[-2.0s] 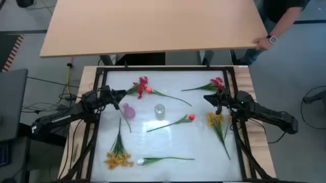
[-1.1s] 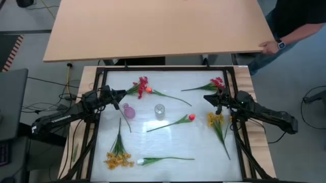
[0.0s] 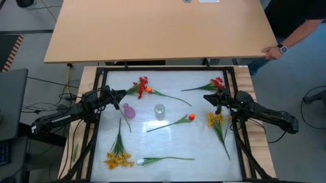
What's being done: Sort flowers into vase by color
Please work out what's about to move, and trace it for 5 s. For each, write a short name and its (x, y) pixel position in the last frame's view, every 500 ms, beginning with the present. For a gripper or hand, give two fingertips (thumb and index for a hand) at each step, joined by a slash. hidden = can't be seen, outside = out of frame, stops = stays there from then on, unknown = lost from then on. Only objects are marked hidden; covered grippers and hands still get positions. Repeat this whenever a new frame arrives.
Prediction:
light wooden desk: (161, 31) (155, 31) stops
human hand, with wristwatch on the right: (261, 51)/(265, 57) (255, 51)/(259, 58) (253, 52)/(256, 58) (285, 53)/(279, 63) (279, 62)/(276, 69) (255, 29)/(259, 37) (240, 18)/(245, 24) (235, 14)/(240, 21) outside outside outside
robot's left gripper: (126, 91)/(127, 93) (127, 94)/(127, 94) (125, 89)/(125, 89) (123, 86)/(124, 87) (124, 87)/(125, 89) (125, 88)/(126, 89) (125, 89)/(126, 90) (126, 90)/(126, 91) (126, 90)/(126, 91) (126, 90)/(126, 91) (126, 94)/(127, 95)
robot's right gripper: (203, 98)/(203, 97) (203, 98)/(203, 97) (208, 87)/(208, 87) (201, 81)/(201, 81) (196, 80)/(197, 80) (197, 85)/(201, 88) (199, 89)/(202, 92) (199, 87)/(201, 90) (195, 87)/(195, 87) (195, 85)/(196, 87) (195, 87)/(199, 92)

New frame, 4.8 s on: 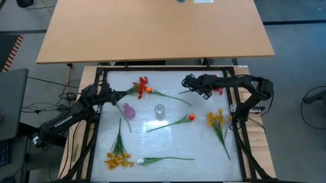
red flower bunch: (207, 85) (207, 85) (206, 83) (194, 59) (158, 63) (131, 69) (119, 78) (113, 84) (113, 96) (118, 99) (119, 99)
human hand, with wristwatch on the right: outside outside outside (294, 13)/(290, 19) (289, 48)/(286, 54) (278, 73)/(276, 79) (255, 78)/(254, 84) (221, 55)/(222, 65) (214, 50)/(216, 61) stops
robot's right gripper: (195, 85)/(198, 89) (196, 87)/(199, 93) (198, 88)/(198, 88) (183, 72)/(183, 72) (154, 77)/(154, 77) (127, 90)/(127, 89) (120, 92)/(121, 92) (120, 94)/(120, 94) (120, 101)/(120, 97) (134, 103)/(133, 96) (161, 97)/(160, 90)

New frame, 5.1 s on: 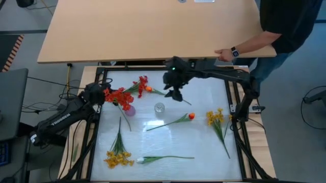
red flower bunch: (134, 89) (134, 89) (134, 89) (134, 86) (133, 76) (127, 56) (126, 51) (126, 46) (127, 43) (132, 45) (133, 48)
human hand, with wristwatch on the right: (215, 52)/(218, 60) (218, 50)/(218, 59) (227, 45)/(221, 55) (235, 45)/(229, 55) (273, 52)/(267, 60) (295, 65)/(292, 74) outside outside outside outside outside
robot's left gripper: (121, 90)/(123, 92) (120, 89)/(122, 90) (124, 89)/(125, 92) (122, 92)/(123, 94) (126, 82)/(126, 82) (121, 70)/(121, 70) (105, 56)/(105, 56) (124, 59)/(124, 59) (137, 63)/(137, 63) (138, 65)/(138, 65) (135, 66)/(136, 68)
robot's right gripper: (166, 96)/(165, 89) (165, 94)/(166, 87) (168, 102)/(168, 95) (170, 104)/(170, 97) (172, 104)/(172, 97) (171, 103)/(171, 96) (168, 103)/(168, 96) (145, 75)/(145, 67) (139, 75)/(140, 68) (136, 73)/(137, 69) (137, 71)/(137, 71)

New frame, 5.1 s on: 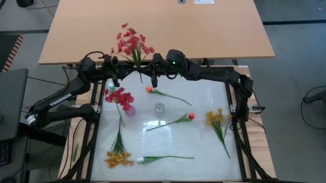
red flower bunch: (119, 99) (119, 99) (119, 99) (119, 99) (119, 99) (118, 99) (117, 99) (116, 98) (115, 98) (115, 94) (117, 93)
red flower bunch: (133, 48) (147, 64) (141, 68) (140, 70) (137, 74) (135, 82) (133, 88) (129, 89) (124, 89) (121, 85) (123, 79)
robot's left gripper: (132, 66)/(132, 70) (110, 69)/(114, 72) (109, 79)/(114, 82) (110, 81)/(114, 84) stops
robot's right gripper: (138, 71)/(138, 71) (140, 83)/(141, 83) (133, 88)/(133, 88) (132, 89)/(133, 89) (130, 92)/(130, 92) (128, 97)/(128, 96) (127, 100)/(127, 99) (123, 100)/(123, 99) (123, 101)/(123, 100) (122, 97)/(122, 96) (125, 98)/(125, 97)

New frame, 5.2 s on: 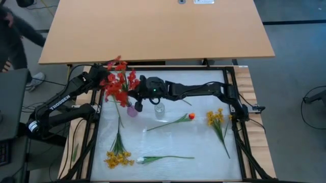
red flower bunch: (118, 94) (119, 95) (120, 96) (121, 97) (122, 97) stops
red flower bunch: (123, 79) (124, 80) (125, 83) (125, 87) stops
orange tulip: (177, 122) (177, 122) (177, 122) (177, 122) (177, 122) (177, 122) (177, 122) (177, 122) (177, 122) (171, 105) (162, 80)
robot's left gripper: (112, 82)/(117, 85) (112, 82)/(117, 85) (112, 82)/(117, 85) (112, 82)/(117, 85) (112, 82)/(117, 85) (112, 81)/(117, 85) (112, 81)/(116, 84) (112, 81)/(117, 85) (112, 81)/(117, 85) (111, 79)/(115, 83) (102, 72)/(108, 75)
robot's right gripper: (126, 94)/(126, 93) (129, 94)/(129, 93) (126, 100)/(126, 99) (127, 101)/(127, 100) (131, 104)/(132, 103) (137, 106)/(139, 100) (167, 114)/(168, 106) (174, 126)/(176, 119) (177, 126)/(176, 123) (173, 108)/(173, 108) (162, 81)/(161, 81)

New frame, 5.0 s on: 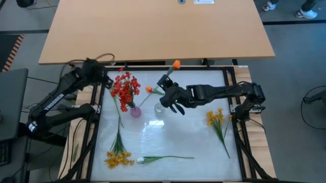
orange tulip: (162, 80) (148, 70) (135, 66) (134, 66) (133, 63) (132, 60) (130, 60) (131, 62) (133, 65) (139, 69) (150, 75)
robot's left gripper: (102, 72)/(108, 75) (104, 53)/(106, 55) (126, 73)/(124, 75) (133, 82)/(130, 84) (132, 84)/(132, 84) (130, 76)/(130, 76) (129, 75)/(129, 75) (133, 77)/(133, 77) (140, 81)/(140, 81) (135, 79)/(134, 83) (105, 59)/(108, 64)
robot's right gripper: (162, 81)/(161, 81) (146, 72)/(145, 72) (132, 70)/(132, 70) (132, 69)/(132, 69) (131, 71)/(131, 71) (133, 76)/(133, 70) (139, 76)/(138, 66) (134, 79)/(134, 70) (133, 81)/(132, 73) (135, 73)/(135, 73) (146, 98)/(146, 98)

